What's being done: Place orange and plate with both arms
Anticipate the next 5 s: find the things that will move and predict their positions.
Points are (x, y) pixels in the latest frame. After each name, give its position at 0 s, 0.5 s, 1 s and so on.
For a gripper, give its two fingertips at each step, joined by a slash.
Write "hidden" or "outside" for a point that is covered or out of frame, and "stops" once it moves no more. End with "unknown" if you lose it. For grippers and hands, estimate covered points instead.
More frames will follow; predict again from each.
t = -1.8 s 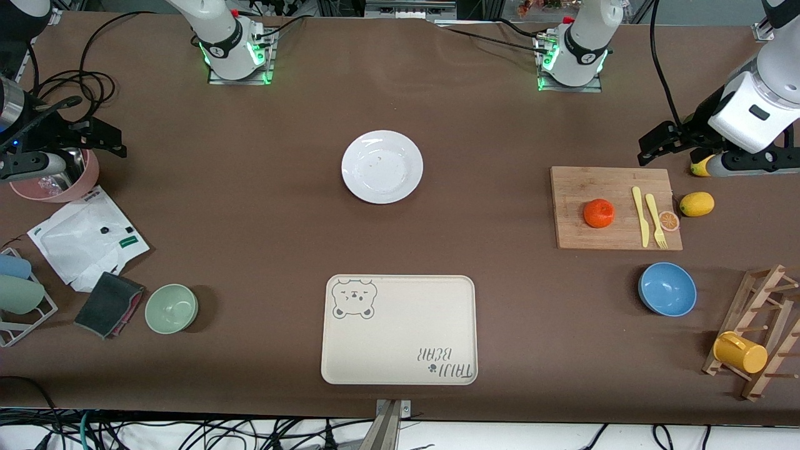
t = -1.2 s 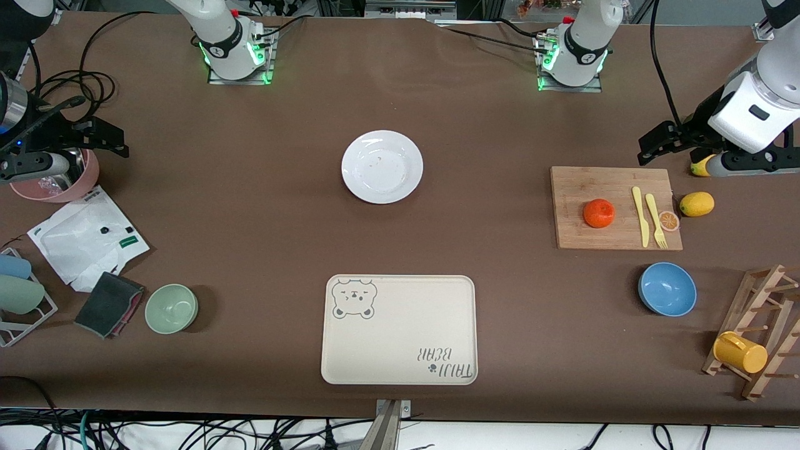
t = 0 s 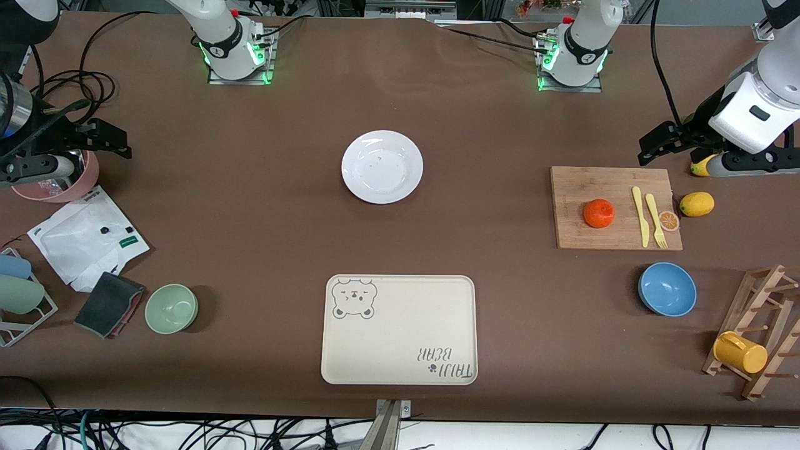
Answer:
robot's left gripper: (642, 160)/(690, 158) (642, 160)/(691, 158) (643, 160)/(691, 158) (638, 167)/(685, 164) (613, 189)/(655, 188) (596, 212)/(632, 213) (581, 209)/(615, 213) (585, 209)/(618, 213) (591, 213)/(618, 216) (567, 201)/(595, 207) (474, 173)/(503, 173)

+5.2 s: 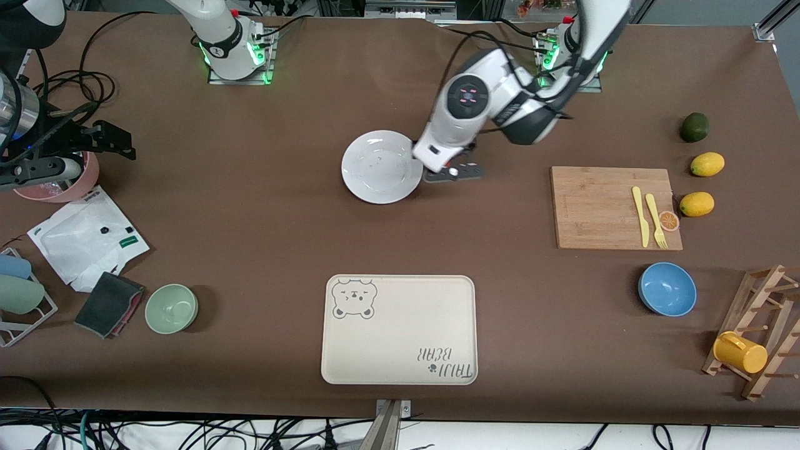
robot's left gripper: (423, 156)/(451, 153) (378, 157)/(403, 151) (372, 166)/(400, 159) (380, 176)/(411, 167) (442, 187)/(480, 182) (539, 198)/(581, 203) (600, 161)/(648, 168) (642, 156)/(691, 158) stops
robot's right gripper: (85, 163)/(132, 155) (85, 163)/(132, 155) (86, 163)/(133, 155) (86, 164)/(133, 155) (87, 167)/(134, 159) (105, 179)/(150, 171) (168, 188)/(202, 179) (224, 190)/(249, 178) (275, 184)/(294, 172) (321, 173)/(340, 162) (332, 175)/(349, 164)

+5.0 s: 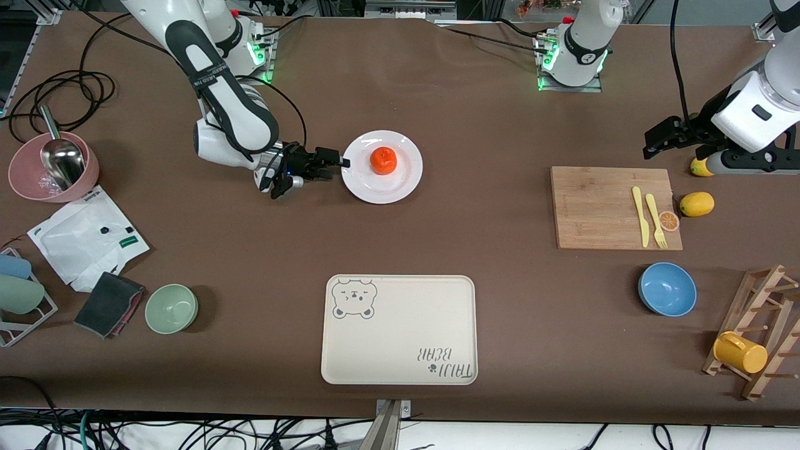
orange: (384, 160) (384, 160) (384, 160) (384, 160) (386, 160) (388, 161) (392, 175) (400, 213) (401, 253) (394, 286) (396, 302)
white plate: (382, 166) (382, 166) (382, 166) (382, 166) (385, 166) (387, 167) (391, 182) (397, 221) (397, 259) (390, 293) (391, 309)
robot's right gripper: (332, 175)/(349, 164) (338, 174)/(354, 164) (341, 174)/(355, 165) (349, 173)/(358, 167) (352, 172)/(356, 169) (355, 170)/(355, 170) (355, 179)/(356, 178) (365, 223)/(366, 223) (363, 250)/(363, 250) (352, 292)/(353, 292) (360, 303)/(360, 303)

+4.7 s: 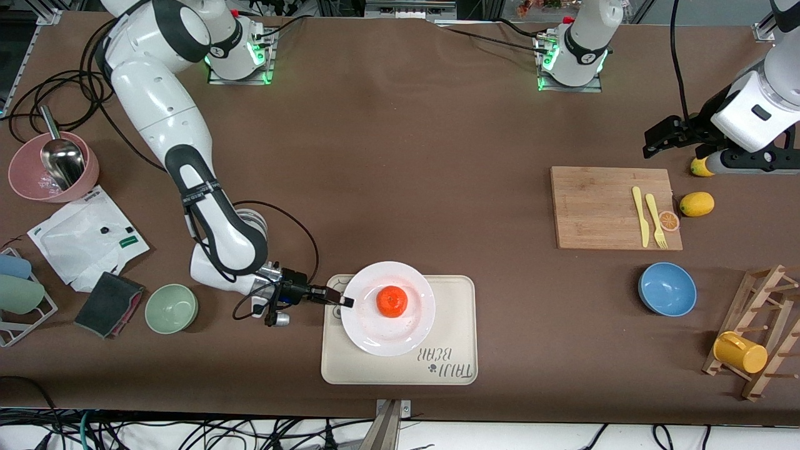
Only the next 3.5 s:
robot's right gripper: (352, 303)/(353, 303) (360, 304)/(361, 304) (348, 310)/(358, 307) (324, 293)/(348, 281) (220, 206)/(255, 190) (123, 173)/(169, 162) (102, 172)/(149, 162) (99, 171)/(147, 161)

